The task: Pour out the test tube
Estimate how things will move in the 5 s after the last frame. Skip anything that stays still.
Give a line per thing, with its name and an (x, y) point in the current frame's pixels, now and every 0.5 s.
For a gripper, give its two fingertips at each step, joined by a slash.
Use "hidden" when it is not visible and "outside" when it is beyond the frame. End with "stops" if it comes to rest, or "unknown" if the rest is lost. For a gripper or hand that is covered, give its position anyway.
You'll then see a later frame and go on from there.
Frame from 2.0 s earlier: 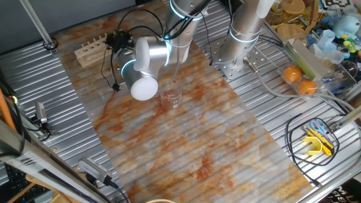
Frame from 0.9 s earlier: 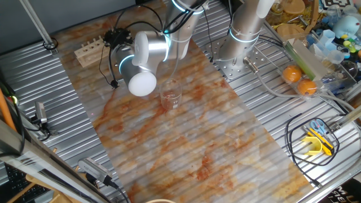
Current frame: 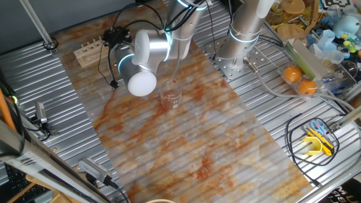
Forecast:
clear glass test tube: (112, 36) (112, 36) (112, 36) (112, 36) (112, 36) (112, 36) (113, 36) (114, 35) (116, 33) stops
gripper: (112, 28)/(109, 29) (112, 28)/(109, 29) (112, 28)/(109, 29) (112, 28)/(109, 29) (112, 28)/(109, 29) (112, 28)/(109, 29) (112, 27)/(109, 28) (113, 24)/(110, 25) (114, 22)/(111, 23) (115, 20)/(112, 21) (116, 18)/(113, 19)

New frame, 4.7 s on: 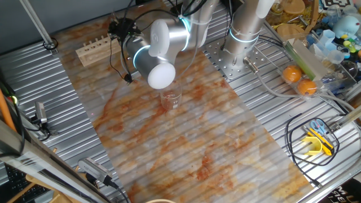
clear glass test tube: (117, 31) (118, 30) (118, 29) (119, 29) (120, 29) (120, 29) (121, 30) (123, 34) (126, 35) stops
gripper: (116, 19)/(113, 20) (116, 17)/(113, 18) (117, 15)/(114, 17) (120, 17)/(117, 18) (120, 18)/(117, 19) (121, 18)/(118, 19) (122, 19)/(119, 20) (126, 22)/(123, 23) (130, 24)/(127, 25) stops

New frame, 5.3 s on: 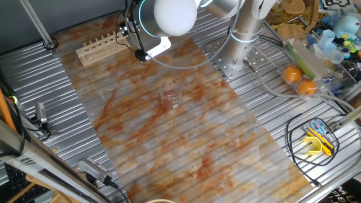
clear glass test tube: (129, 36) (132, 39) (134, 42) (139, 46) (146, 52) (152, 58) (154, 59) (155, 58) (159, 63) (165, 72) (171, 82)
gripper: (130, 24)/(127, 26) (131, 25)/(128, 27) (136, 31)/(133, 33) (144, 35)/(141, 37) (152, 43)/(149, 45) (157, 47)/(154, 49) (157, 47)/(154, 49) (157, 48)/(154, 50) (162, 55)/(159, 57) (169, 64)/(166, 66) (175, 73)/(172, 75)

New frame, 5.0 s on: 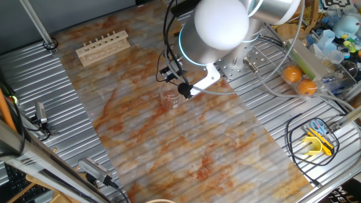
clear glass test tube: (171, 82) (174, 86) (176, 90) (177, 93) (179, 96) (179, 98) (179, 100) (179, 101) stops
gripper: (174, 72)/(171, 74) (177, 77)/(174, 79) (176, 79)/(173, 81) (176, 81)/(173, 83) (177, 85)/(174, 87) (177, 88)/(174, 89) (177, 90)/(174, 92) (178, 91)/(174, 93) (175, 96)/(172, 97) stops

